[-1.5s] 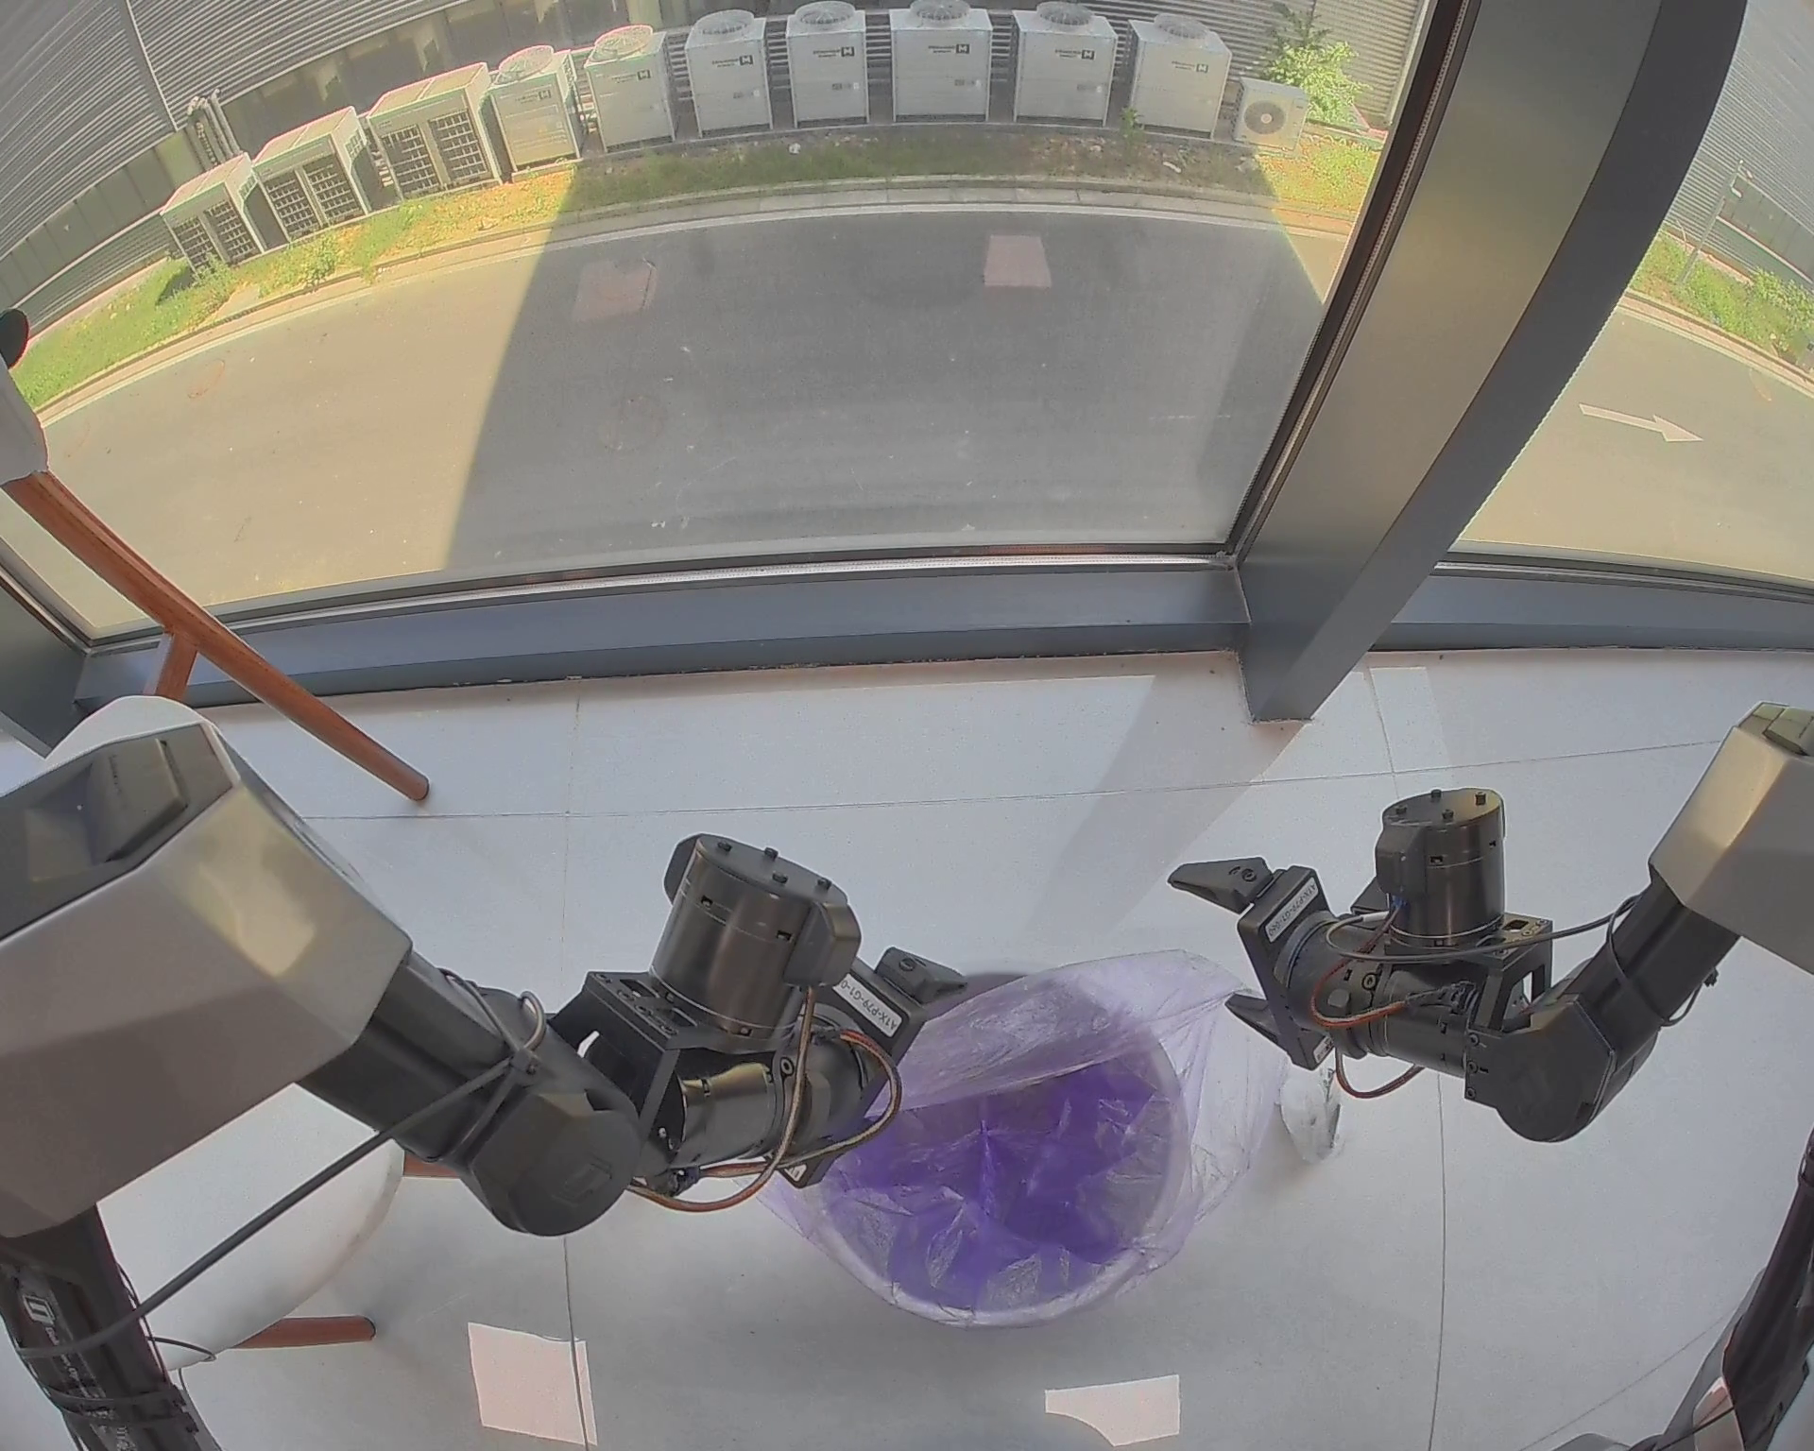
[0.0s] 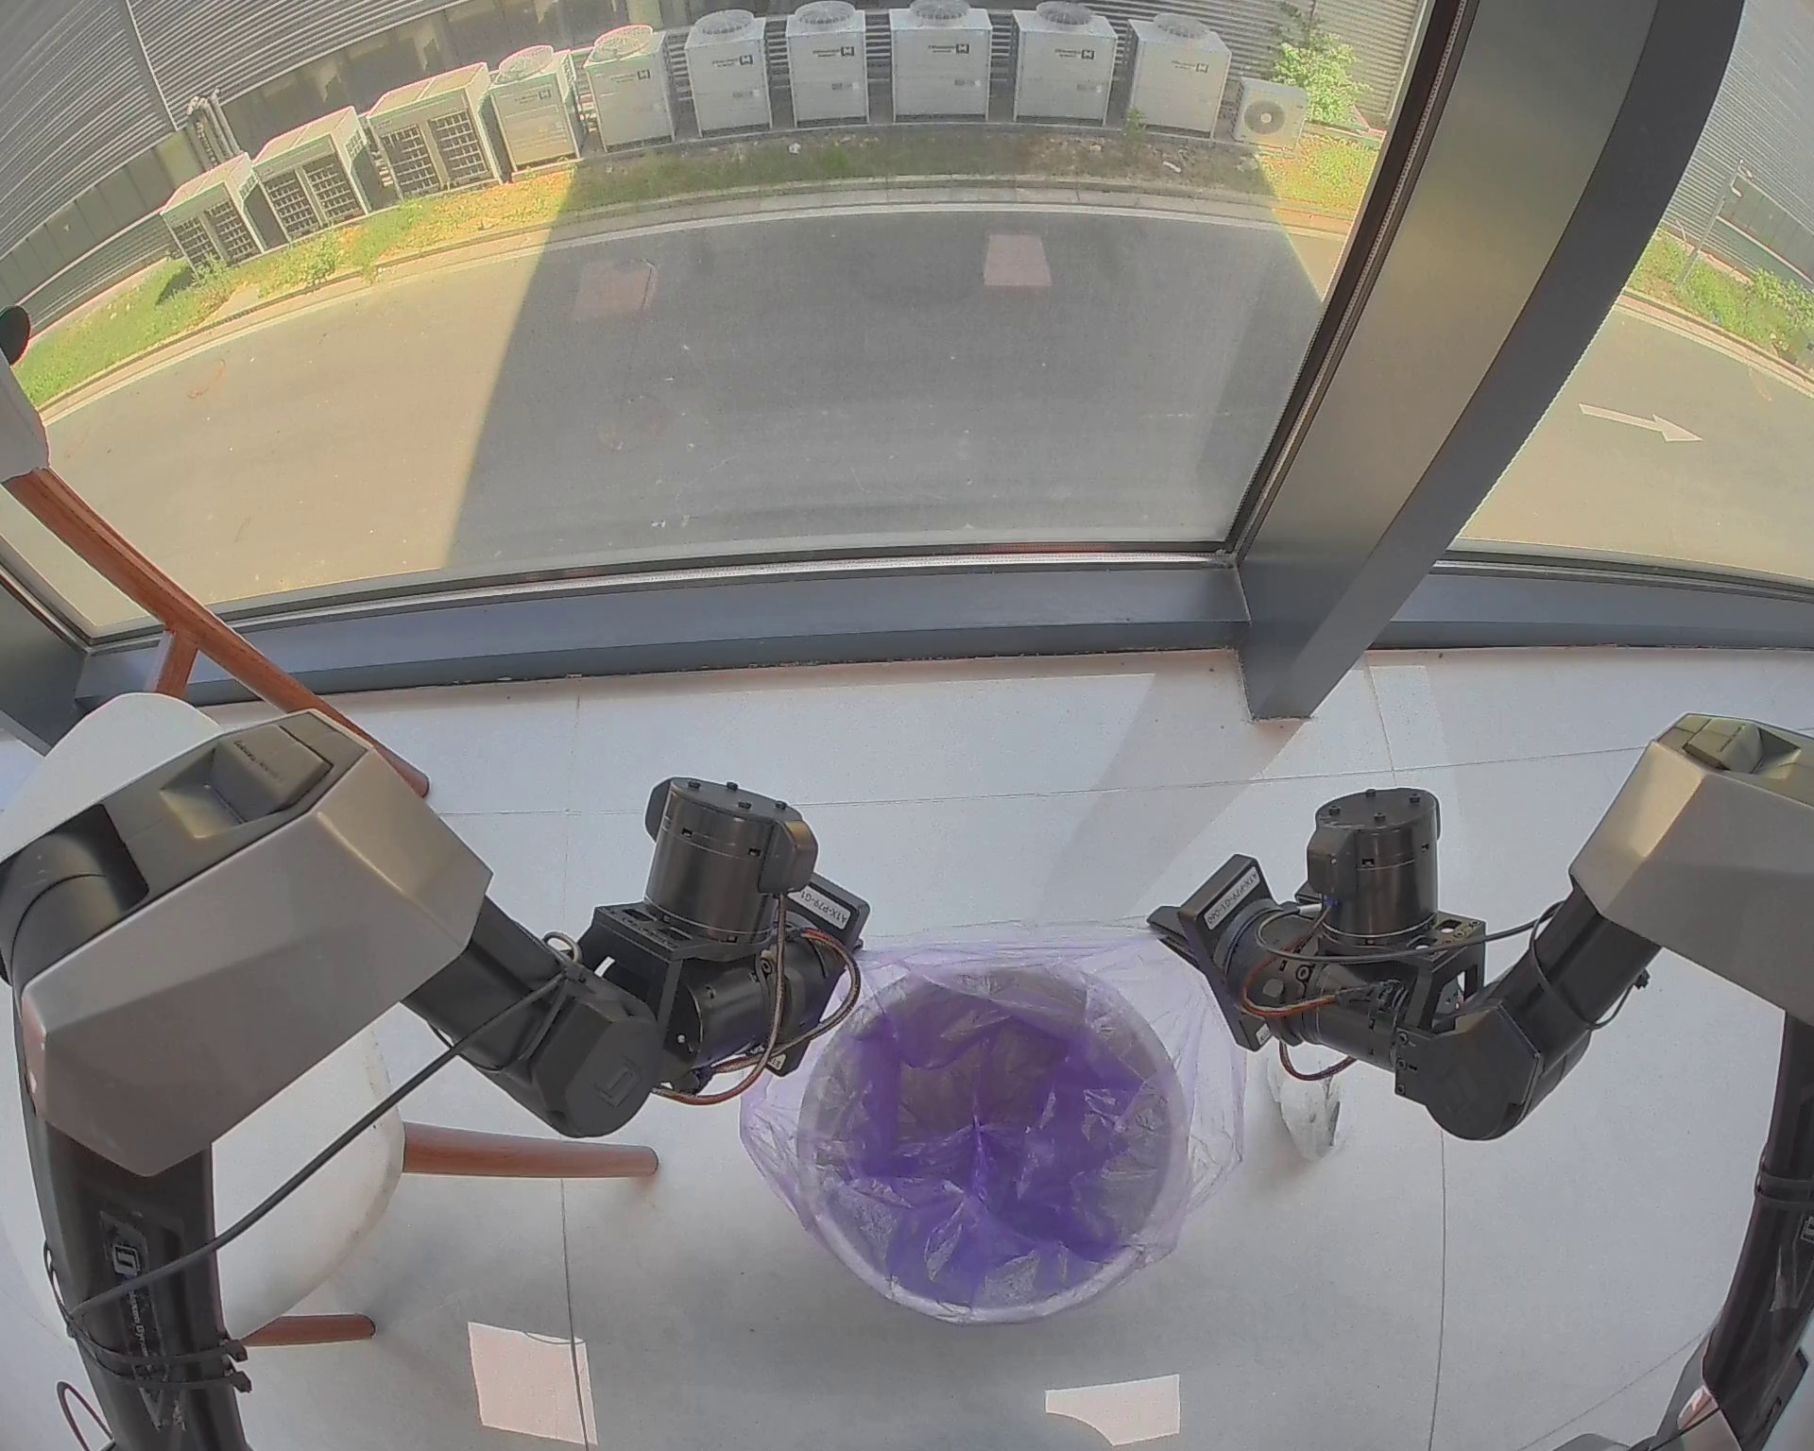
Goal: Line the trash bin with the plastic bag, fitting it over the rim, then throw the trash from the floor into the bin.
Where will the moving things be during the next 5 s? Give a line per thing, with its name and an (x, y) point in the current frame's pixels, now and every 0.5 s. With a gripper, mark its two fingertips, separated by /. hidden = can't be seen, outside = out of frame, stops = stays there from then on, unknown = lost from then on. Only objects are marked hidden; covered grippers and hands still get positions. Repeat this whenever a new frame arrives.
purple plastic bag: (992, 1122) (989, 1124) (986, 1125) (983, 1120) (980, 1115) (975, 1109) (953, 1084) (873, 1002) (766, 904) (753, 895) (793, 907)
crumpled white trash: (1307, 1097) (1307, 1097) (1307, 1097) (1307, 1097) (1307, 1097) (1307, 1097) (1295, 1084) (1241, 1029) (1154, 960) (1136, 946) (1145, 943)
robot's left gripper: (844, 951)/(847, 944) (840, 929)/(843, 923) (835, 968)/(857, 919) (811, 1012)/(867, 886) (792, 899)/(837, 751) (741, 1002)/(774, 822) (668, 1056)/(665, 869) (663, 1049)/(652, 858) (644, 1054)/(650, 887) (624, 1056)/(635, 896) (624, 1064)/(636, 906)
robot's right gripper: (1155, 920)/(1158, 926) (1152, 906)/(1154, 911) (1167, 905)/(1189, 944) (1206, 859)/(1258, 969) (1241, 809)/(1280, 926) (1357, 826)/(1402, 929) (1344, 846)/(1417, 908) (1287, 960)/(1378, 973) (1218, 969)/(1312, 978) (1153, 970)/(1250, 957) (1139, 959)/(1232, 937)

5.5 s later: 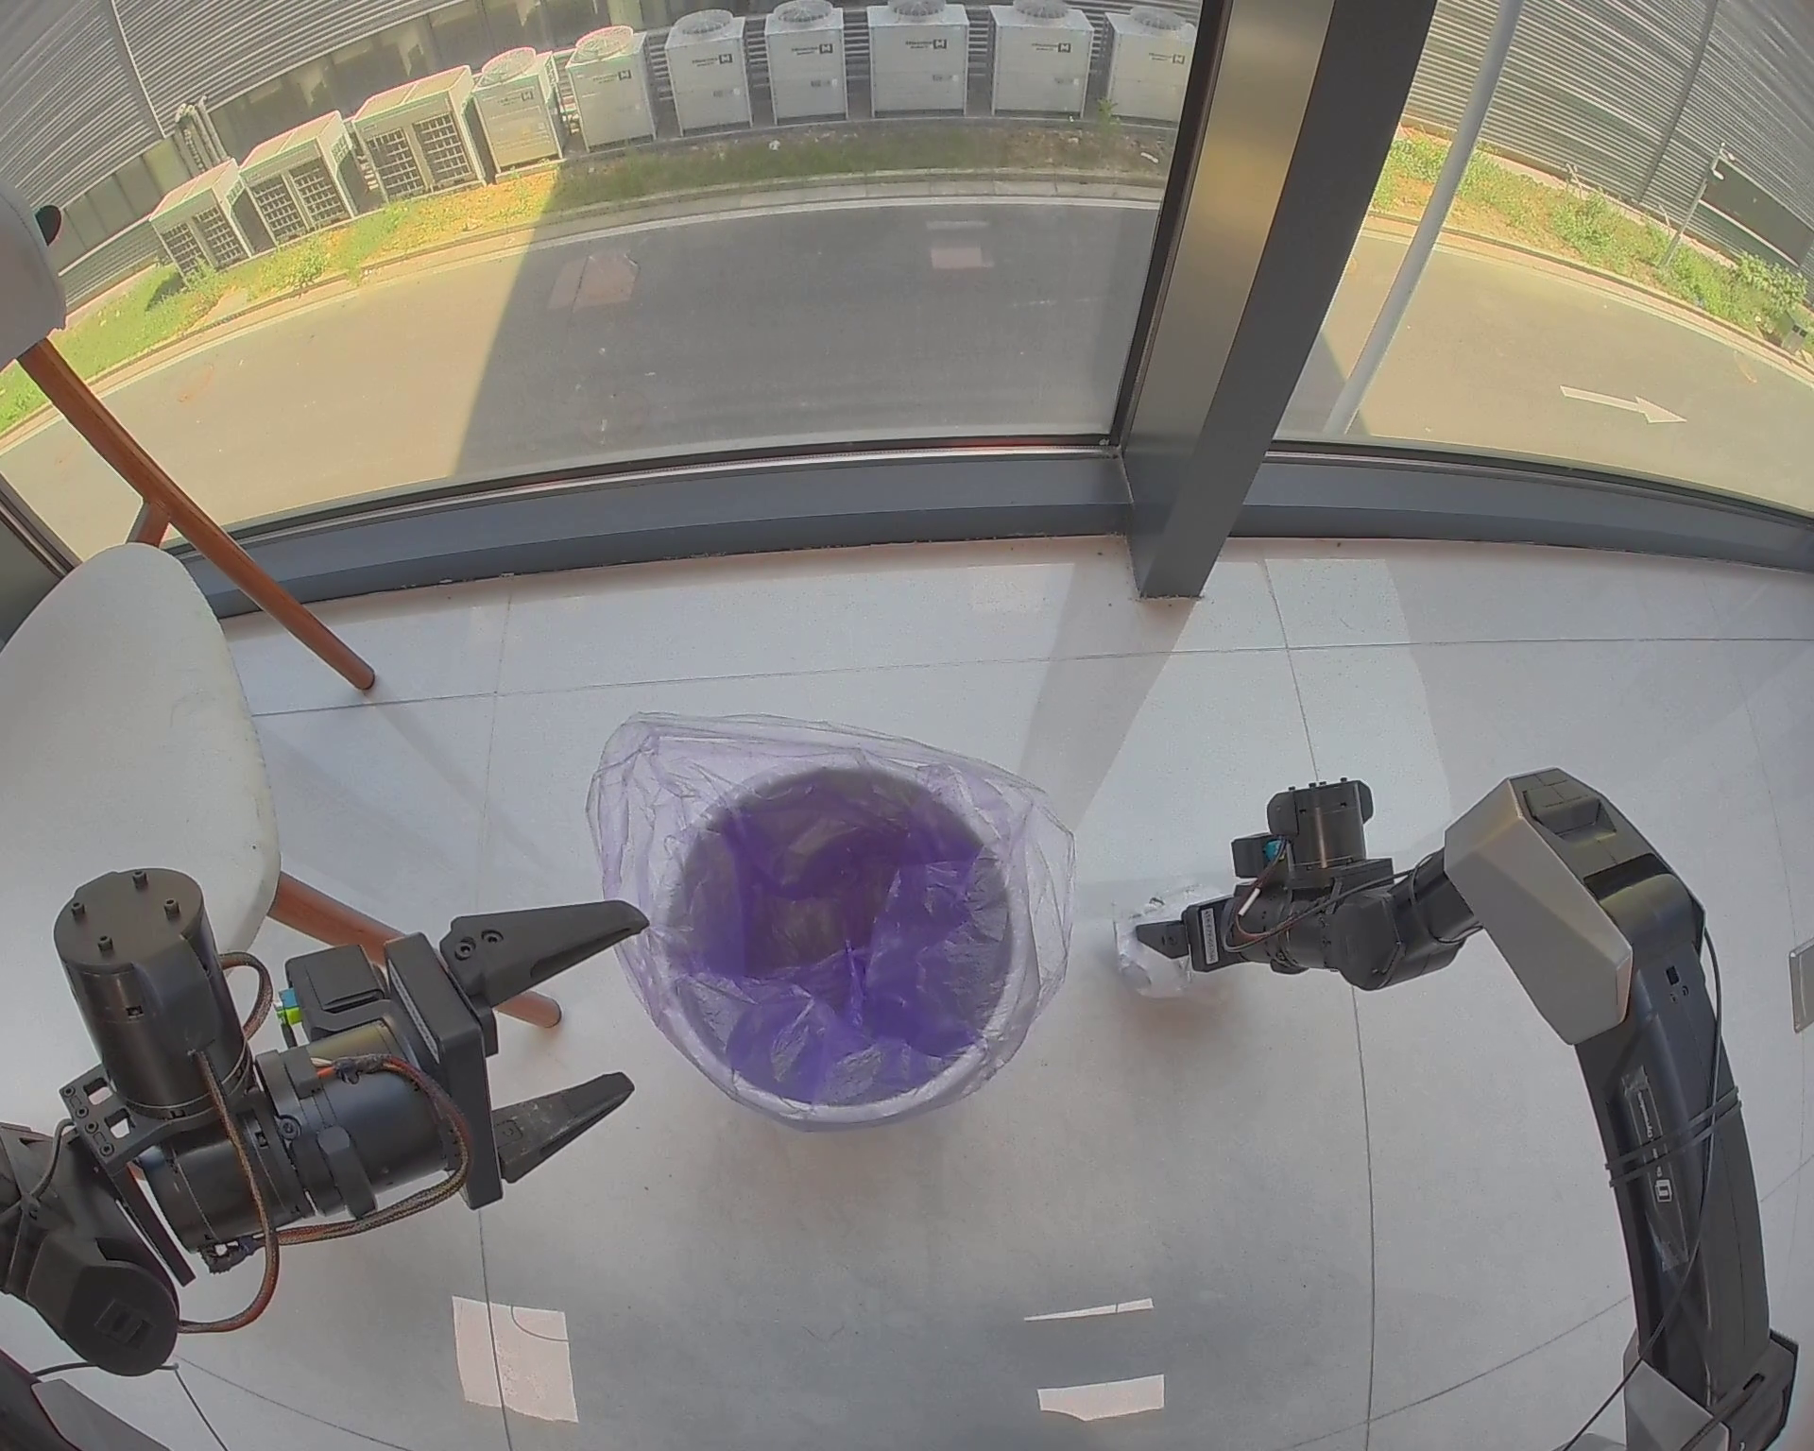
crumpled white trash: (1154, 941) (1150, 939) (1162, 913) (1112, 835) (1014, 734) (931, 794) (852, 893) (830, 933) (822, 959) stops
robot's left gripper: (620, 1075)/(634, 919) (616, 1084)/(630, 929) (613, 1090)/(627, 936) (597, 1077)/(606, 920) (559, 1035)/(555, 873) (522, 981)/(504, 815) (510, 986)/(488, 821) (507, 991)/(486, 827) (503, 989)/(482, 824) (404, 897)/(352, 729) (266, 1003)/(171, 907)
robot's right gripper: (1149, 931)/(1240, 909) (1145, 922)/(1233, 902) (1183, 922)/(1198, 918) (1229, 813)/(1245, 813) (1053, 721)/(1075, 723) (903, 699)/(924, 695) (850, 875)/(869, 864) (811, 922)/(901, 868) (807, 900)/(918, 835) (952, 731)/(1087, 683) (1480, 634)/(1584, 623)

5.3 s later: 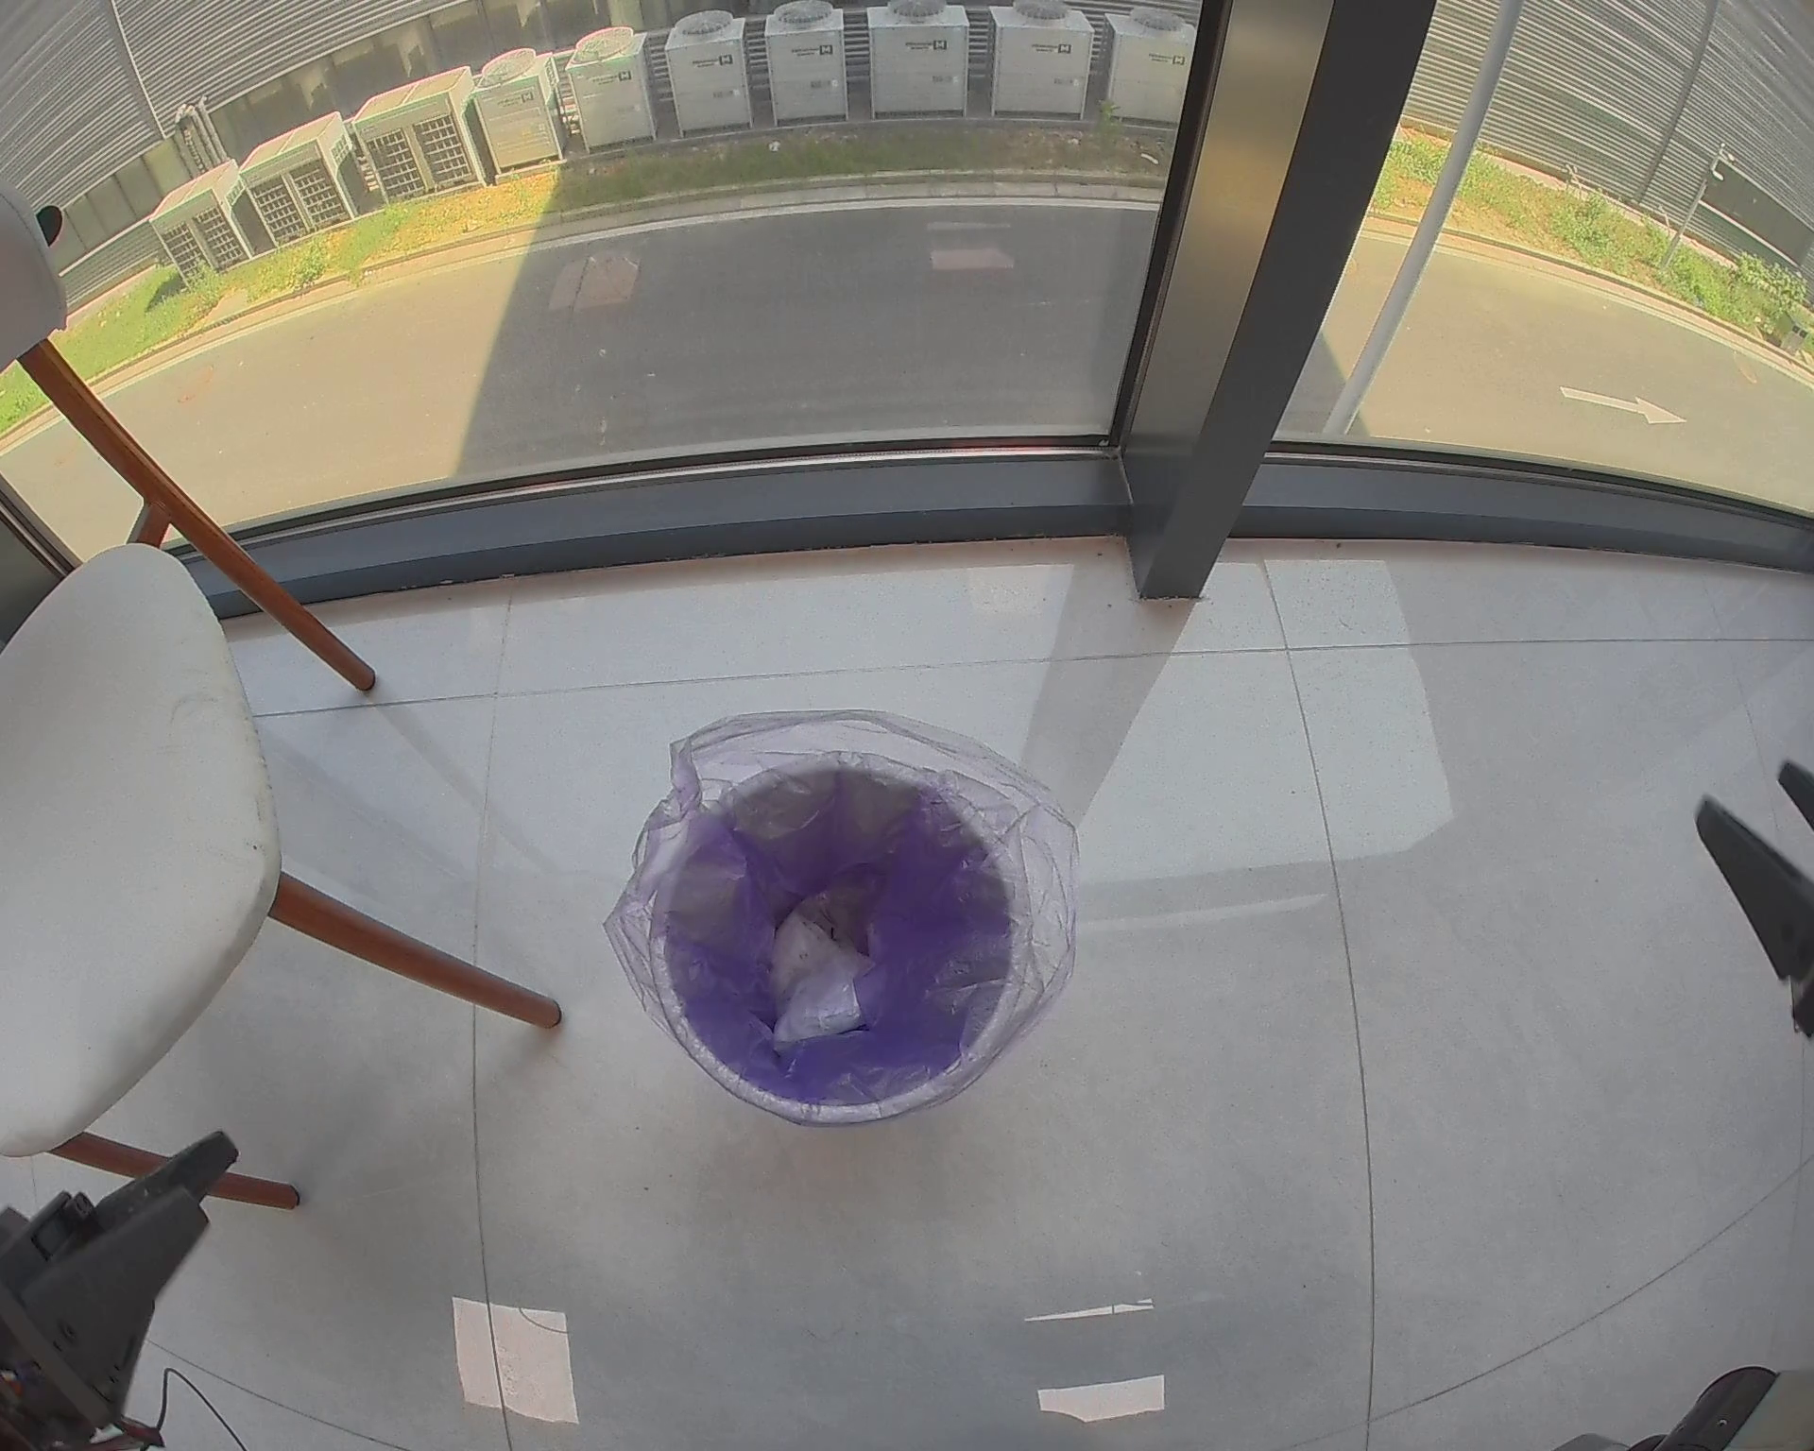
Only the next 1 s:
robot's left gripper: (220, 1131)/(184, 1179) (75, 1200)/(198, 1253) (86, 1219)/(218, 1288)
robot's right gripper: (1710, 816)/(1786, 782) (1739, 1146)/outside (1687, 1225)/(1782, 1151)

